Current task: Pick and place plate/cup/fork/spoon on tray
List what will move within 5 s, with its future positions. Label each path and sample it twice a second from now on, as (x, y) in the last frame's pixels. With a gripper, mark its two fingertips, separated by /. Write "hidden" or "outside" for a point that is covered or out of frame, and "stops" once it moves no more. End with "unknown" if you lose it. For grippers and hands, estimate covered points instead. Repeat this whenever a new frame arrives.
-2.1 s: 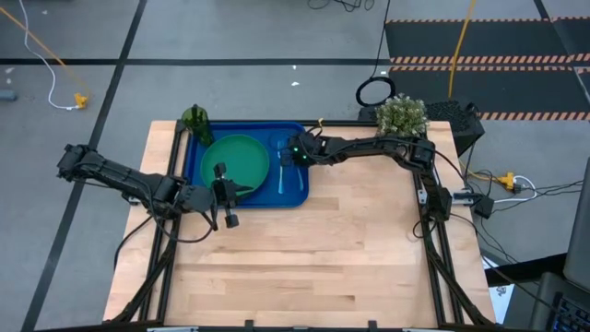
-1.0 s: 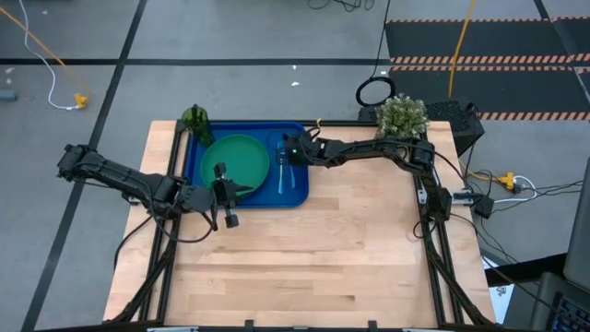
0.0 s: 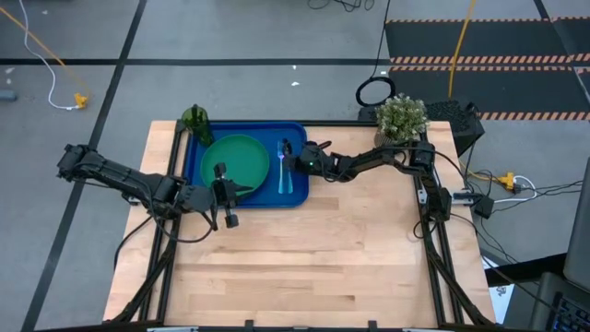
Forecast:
robot's left gripper: (254, 189)/(254, 192) (254, 189)/(254, 191) (254, 189)/(254, 192) (254, 189)/(254, 192) (254, 189)/(254, 192) (254, 189)/(254, 192) (252, 189)/(253, 192) (251, 184)/(252, 186) (253, 176)/(254, 179) stops
robot's right gripper: (285, 161)/(285, 161) (286, 160)/(286, 160) (287, 160)/(287, 160) (287, 161)/(288, 161) (289, 160)/(292, 160) (292, 159)/(295, 159) (280, 165)/(283, 164) (279, 165)/(281, 163) (288, 170)/(288, 170) (288, 181)/(288, 181) (287, 185)/(287, 185)

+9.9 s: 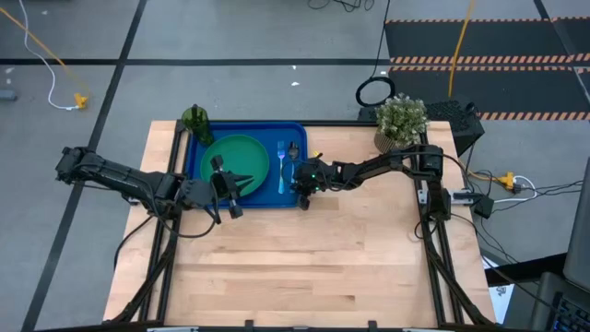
robot's left gripper: (253, 177)/(254, 179) (253, 177)/(254, 180) (253, 177)/(254, 180) (253, 174)/(254, 177) (253, 175)/(253, 175) (250, 184)/(250, 184) (242, 178)/(242, 178) (243, 186)/(243, 186) (243, 190)/(243, 190) (241, 198)/(241, 198) (238, 209)/(238, 209)
robot's right gripper: (290, 187)/(290, 187) (289, 182)/(289, 182) (290, 181)/(290, 181) (308, 180)/(308, 180) (332, 184)/(332, 184) (343, 190)/(343, 190) (348, 189)/(348, 189) stops

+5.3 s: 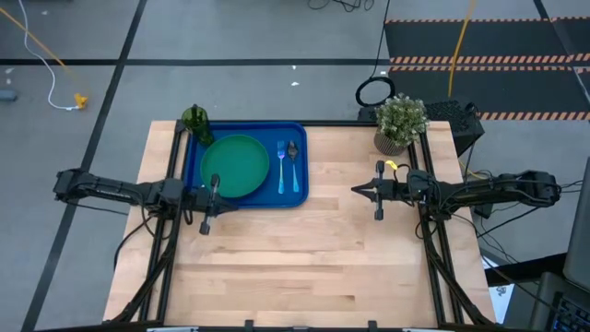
robot's right gripper: (351, 188)/(351, 188) (353, 188)/(353, 188) (359, 180)/(359, 180) (361, 189)/(361, 189) (362, 196)/(362, 196) (366, 207)/(366, 207) (372, 208)/(372, 208) (374, 205)/(374, 205) (372, 202)/(372, 202) (369, 199)/(369, 199) (367, 196)/(367, 196)

